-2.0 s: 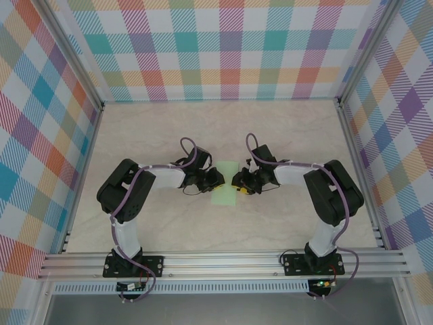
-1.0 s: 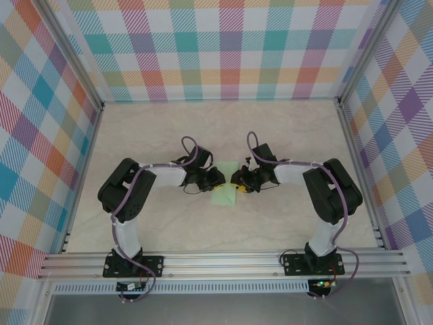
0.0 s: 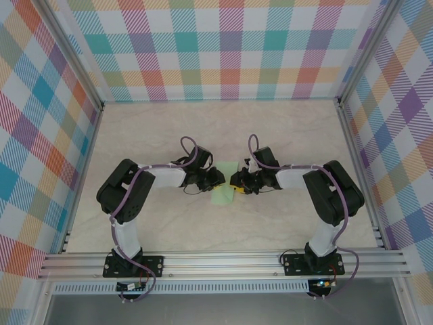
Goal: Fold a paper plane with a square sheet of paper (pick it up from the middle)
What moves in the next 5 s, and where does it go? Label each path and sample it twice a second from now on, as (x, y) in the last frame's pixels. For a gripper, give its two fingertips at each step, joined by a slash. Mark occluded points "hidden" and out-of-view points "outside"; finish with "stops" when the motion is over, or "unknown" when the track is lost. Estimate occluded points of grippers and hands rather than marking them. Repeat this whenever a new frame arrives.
light green folded paper: (225, 182) (225, 182) (227, 181) (233, 181) (237, 187) (241, 194) (238, 194) (237, 194) (235, 193) stops
robot's left gripper: (221, 184)/(224, 182) (214, 175)/(218, 172) (210, 179)/(214, 177) (203, 176)/(207, 173) (189, 178)/(195, 174) (169, 186)/(176, 180) (174, 190)/(182, 184) (190, 190)/(197, 185) (196, 190)/(202, 186) (216, 189)/(219, 188) (224, 191)/(226, 190)
robot's right gripper: (229, 185)/(232, 188) (228, 185)/(231, 188) (229, 188)/(230, 189) (247, 185)/(247, 185) (275, 190)/(276, 190) (242, 198)/(244, 198) (224, 193)/(233, 194) (226, 197)/(229, 198) (223, 197)/(225, 199) (240, 187)/(245, 190) (245, 198)/(251, 202)

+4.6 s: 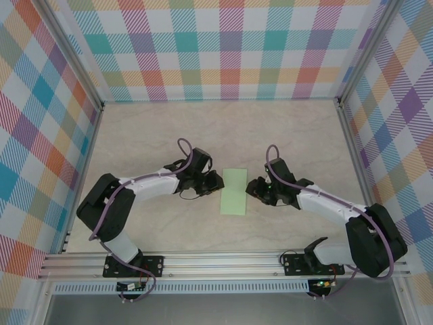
robot's right gripper: (247, 191)/(253, 195) (244, 199)/(251, 203) (241, 196)/(248, 200) (242, 195)/(250, 200) (241, 194)/(248, 199) stops

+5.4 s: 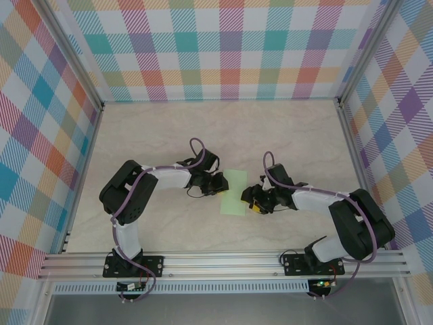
robot's left gripper: (224, 190)/(227, 189) (224, 190)/(227, 189) (224, 190)/(226, 189) (224, 190)/(226, 189) (224, 190)/(226, 189) (222, 190)/(226, 189) (216, 196)/(226, 196) (231, 207)/(241, 215) (231, 206)/(241, 215) (233, 205)/(235, 207) (233, 204)/(233, 204)
robot's right gripper: (241, 200)/(249, 206) (238, 202)/(246, 208) (238, 202)/(245, 207) (233, 192)/(241, 198) (234, 187)/(242, 193) (238, 191)/(240, 193) (238, 192)/(240, 193) (238, 192)/(240, 193) (238, 193)/(240, 194) (238, 193)/(240, 195) (243, 190)/(248, 194)

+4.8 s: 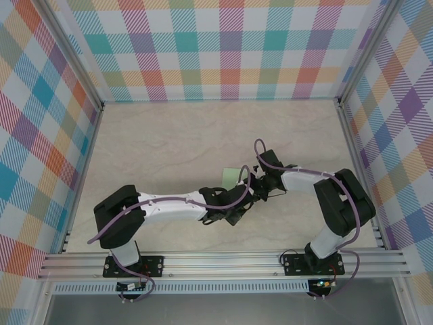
robot's left gripper: (234, 207)/(234, 207) (231, 204)/(231, 204) (231, 204)/(231, 204) (228, 202)/(228, 203) (226, 199)/(227, 199) (225, 198)/(226, 198) (224, 196)/(225, 197) stops
robot's right gripper: (238, 193)/(242, 196) (246, 186)/(249, 187) (236, 176)/(237, 177) (236, 182)/(238, 183) stops

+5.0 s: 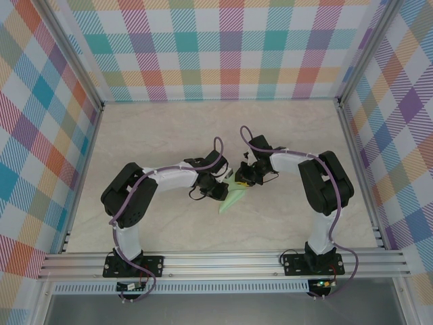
robot's right gripper: (236, 182)/(238, 183) (236, 182)/(238, 183) (236, 182)/(238, 183) (242, 176)/(244, 177) (229, 198)/(230, 199) (229, 198)/(230, 199) (232, 201)/(233, 202) (230, 197)/(232, 198) (233, 197)/(234, 198) (236, 189)/(238, 190) (238, 192)/(239, 193)

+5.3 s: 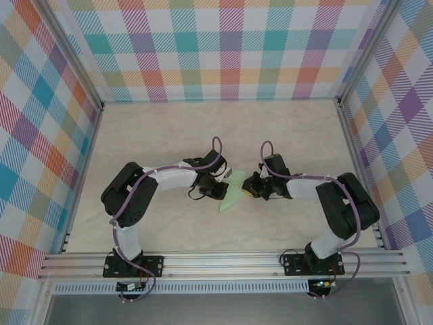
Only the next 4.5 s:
robot's right gripper: (242, 189)/(243, 190) (243, 189)/(244, 190) (232, 198)/(233, 199) (231, 199)/(232, 200) (227, 203)/(228, 203) (227, 205)/(228, 206) (224, 206)/(225, 207) (224, 206)/(225, 207) (222, 209)/(223, 210) (219, 209)/(220, 210)

